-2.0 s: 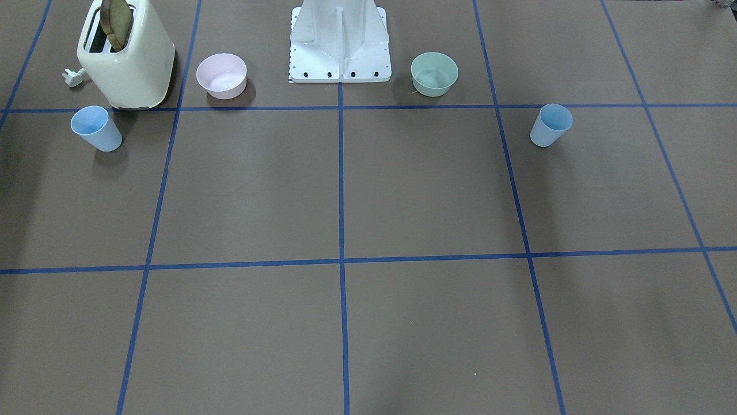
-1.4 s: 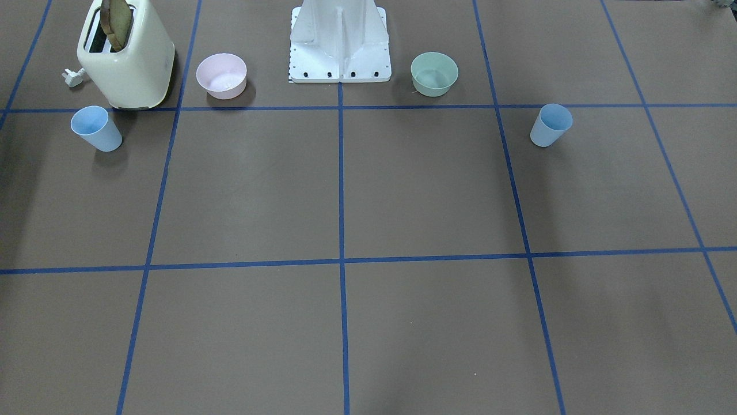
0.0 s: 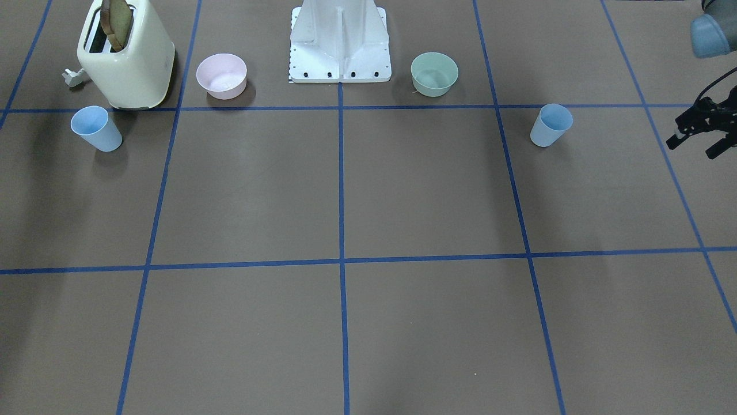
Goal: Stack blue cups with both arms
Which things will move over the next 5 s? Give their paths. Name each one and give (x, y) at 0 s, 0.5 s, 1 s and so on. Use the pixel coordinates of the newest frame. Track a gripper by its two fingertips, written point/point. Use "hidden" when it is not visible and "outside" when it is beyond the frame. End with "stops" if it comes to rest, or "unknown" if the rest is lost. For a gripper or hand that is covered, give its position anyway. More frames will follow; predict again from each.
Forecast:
light blue cup: (550, 124) (550, 124) (550, 124) (550, 124) (550, 124) (550, 124) (550, 124) (550, 124) (550, 124) (529, 129) (490, 137)
robot's left gripper: (708, 156)/(671, 147) (666, 151)/(631, 143) (635, 140)/(601, 132) (610, 132)/(576, 126) (602, 132)/(567, 126) (594, 128)/(560, 122) (587, 126)/(554, 119) (584, 128)/(553, 122) (568, 130)/(560, 128) (553, 131)/(552, 131) (512, 140)/(511, 140)
robot's right gripper: outside (7, 167)/outside (30, 144)/outside (39, 125)/outside (48, 123)/(4, 129) (49, 123)/(5, 129) (49, 123)/(5, 128) (50, 123)/(6, 129) (50, 124)/(6, 130) (50, 126)/(6, 131) (56, 131)/(14, 136)

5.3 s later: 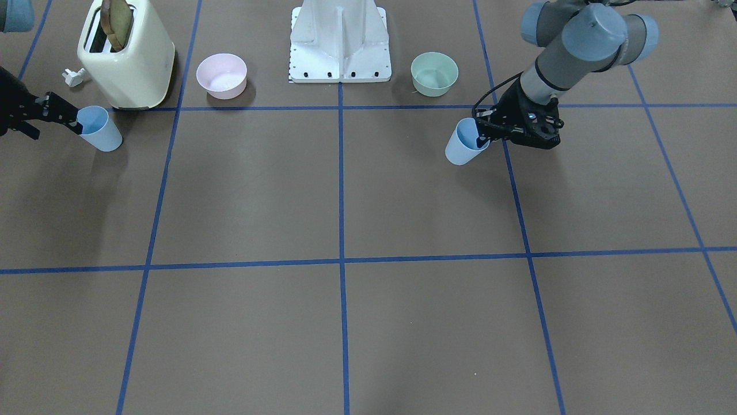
light blue cup: (465, 142) (428, 142) (401, 143) (381, 145) (376, 147) (372, 150) (365, 155) (355, 163) (346, 171) stops
light blue cup: (98, 128) (98, 128) (98, 128) (99, 128) (103, 130) (107, 131) (109, 136) (109, 143) (109, 151) (109, 155) (109, 159)
robot's left gripper: (481, 146)/(480, 146) (444, 145)/(443, 145) (403, 145)/(402, 145) (390, 149)/(389, 149) (386, 151)/(385, 151) (386, 151)/(385, 151) (383, 156)/(382, 156) (370, 167)/(369, 167) (361, 173)/(360, 173) stops
robot's right gripper: (75, 132)/(34, 137) (87, 132)/(46, 137) (92, 131)/(52, 136) (90, 123)/(51, 128) (88, 125)/(52, 130) (93, 130)/(68, 132) (95, 135)/(94, 135) (94, 137)/(92, 137) (93, 150)/(91, 150) (100, 159)/(98, 159) (97, 161)/(96, 161)

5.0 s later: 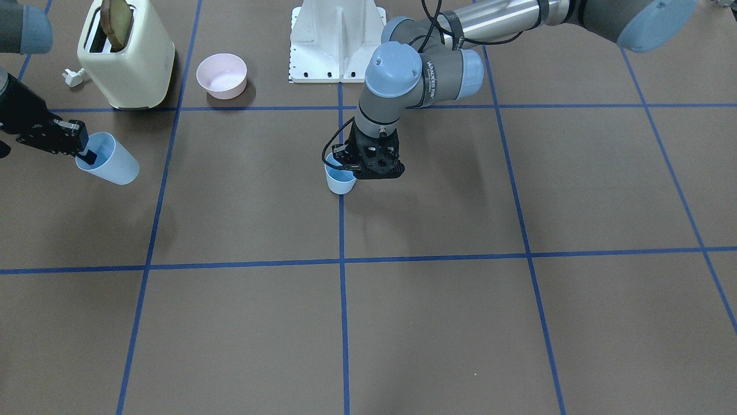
light blue cup: (109, 159) (113, 162) (116, 165) (162, 167) (218, 168) (256, 162) (291, 155) (317, 153) (331, 156) (340, 159) (339, 159)
robot's left gripper: (357, 173)/(356, 173) (357, 174)/(347, 174) (372, 165)/(334, 162) (425, 154)/(383, 148) (551, 187)/(504, 176) (711, 242)/(659, 227) outside outside stops
robot's right gripper: (97, 161)/(96, 161) (96, 161)/(94, 161) (97, 162)/(96, 163) (142, 174)/(141, 174) (197, 168)/(196, 168) (246, 160)/(245, 160) (282, 152)/(281, 152) (304, 145)/(303, 145) (321, 151)/(319, 150) stops

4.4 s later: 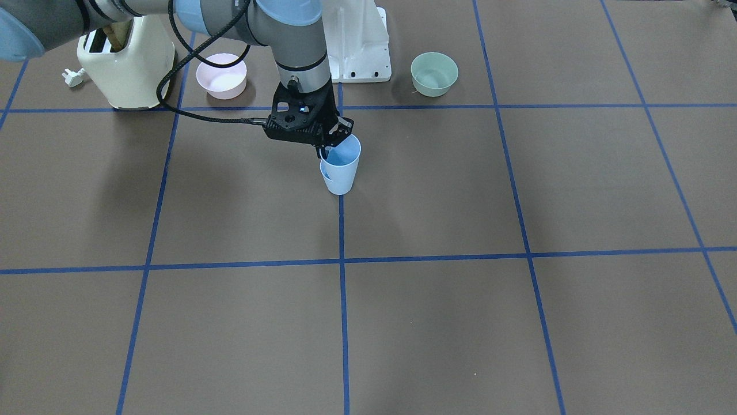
robot's right gripper: (324, 154)/(322, 154) (322, 154)/(321, 154) (321, 154)/(319, 153) (322, 152)/(321, 151) (323, 153)/(322, 152) (327, 155)/(315, 154) (335, 152)/(295, 149) (267, 176)/(217, 176) (88, 204)/(27, 209) outside outside

